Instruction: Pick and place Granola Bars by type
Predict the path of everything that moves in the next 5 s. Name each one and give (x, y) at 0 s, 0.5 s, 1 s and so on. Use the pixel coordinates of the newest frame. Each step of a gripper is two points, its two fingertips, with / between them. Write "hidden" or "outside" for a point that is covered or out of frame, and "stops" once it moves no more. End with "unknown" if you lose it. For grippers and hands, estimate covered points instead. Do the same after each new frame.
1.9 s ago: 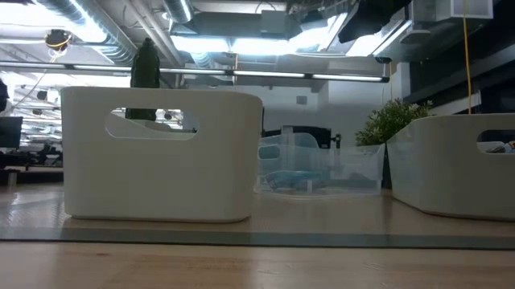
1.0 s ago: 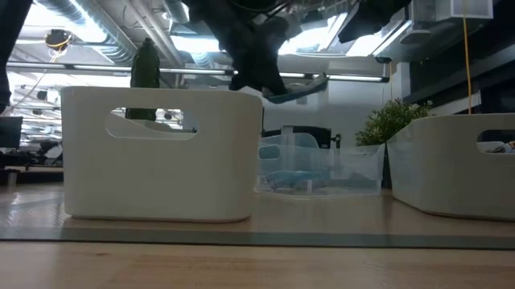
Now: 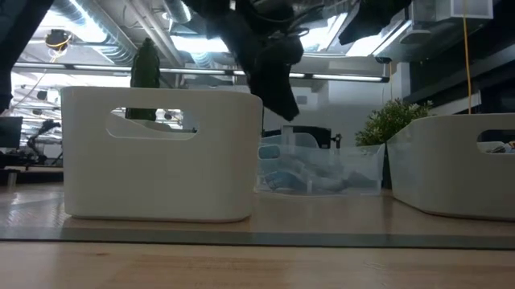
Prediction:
silver and red granola bar: hidden hidden hidden hidden hidden hidden (265, 72) (275, 25) (296, 10) (300, 7) (302, 9)
robot's left gripper: (291, 119)/(294, 115) (247, 103)/(246, 104) (205, 138)/(196, 141) (203, 155)/(185, 160) (204, 172)/(187, 179) (200, 177)/(194, 179) (254, 112)/(254, 113) outside outside outside outside
robot's right gripper: (340, 39)/(341, 43) (340, 39)/(341, 43) (340, 40)/(341, 44) (340, 40)/(341, 44) (340, 39)/(341, 43) (340, 39)/(341, 43) (340, 44)/(341, 48) (344, 47)/(343, 51) (314, 2)/(311, 10) outside/(298, 1) outside

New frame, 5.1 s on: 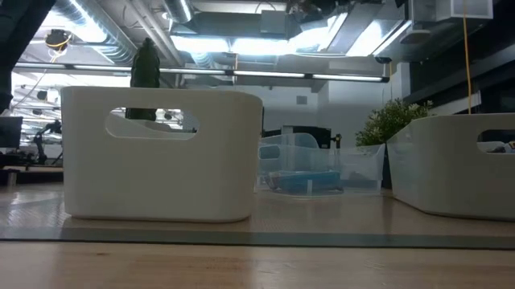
silver and red granola bar: (302, 10) (304, 10) (336, 11) (375, 11) (414, 11) (445, 63) (476, 116) (494, 147) hidden hidden hidden
robot's right gripper: outside outside outside outside (407, 18)/(408, 22) (454, 28)/(459, 33) (472, 60)/(479, 64) (460, 59)/(504, 79) (464, 103)/(508, 122) (463, 115)/(507, 141) (478, 110)/outside

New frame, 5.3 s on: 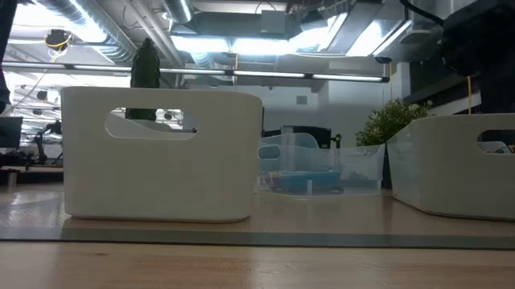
robot's right gripper: (495, 119)/outside (484, 97)/outside (486, 119)/outside outside outside (501, 121)/outside (513, 119)/outside (501, 113)/outside (411, 105)/(431, 126) (363, 57)/(368, 73) (367, 47)/(361, 62)

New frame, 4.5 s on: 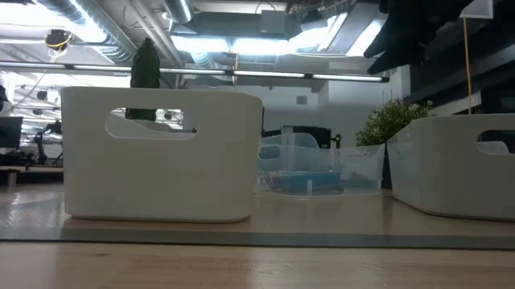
robot's left gripper: outside outside (224, 73)/(226, 62) (209, 84)/(211, 76) (171, 72)/(169, 64) (155, 115)/(148, 109) (148, 105)/(140, 99) (143, 35)/(139, 25) (133, 12)/(128, 2) (143, 69)/(139, 72) (138, 29)/(138, 30)
robot's right gripper: (363, 57)/(368, 73) (367, 47)/(361, 62) (376, 40)/(363, 58) (365, 39)/(354, 55) (355, 35)/(347, 51) (352, 41)/(346, 55) (348, 39)/(342, 52) (347, 43)/(343, 55) (345, 44)/(344, 57) (346, 42)/(344, 57) (348, 37)/(342, 49)

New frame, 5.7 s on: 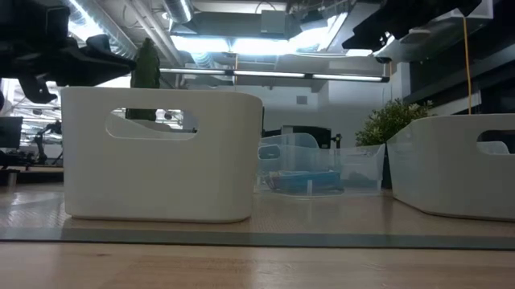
robot's right gripper: (352, 32)/(342, 46) (351, 32)/(342, 47) (351, 32)/(342, 47) (352, 32)/(342, 47) (354, 31)/(345, 46) outside outside (423, 53)/(400, 68) (438, 54)/(407, 69) stops

